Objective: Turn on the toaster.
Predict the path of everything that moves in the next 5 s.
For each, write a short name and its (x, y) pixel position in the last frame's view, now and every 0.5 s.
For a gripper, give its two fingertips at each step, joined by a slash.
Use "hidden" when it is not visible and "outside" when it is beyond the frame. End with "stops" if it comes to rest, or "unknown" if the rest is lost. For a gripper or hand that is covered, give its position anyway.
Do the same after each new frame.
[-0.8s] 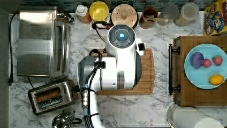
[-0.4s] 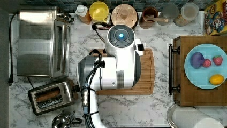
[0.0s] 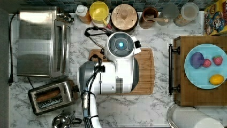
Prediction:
gripper: (115, 59)/(112, 58) (106, 70)/(103, 70) (92, 79)/(89, 79) (84, 90)/(81, 91) (80, 89)/(77, 90) (79, 90)/(76, 91) (81, 88)/(78, 89) (81, 87)/(78, 87) stops

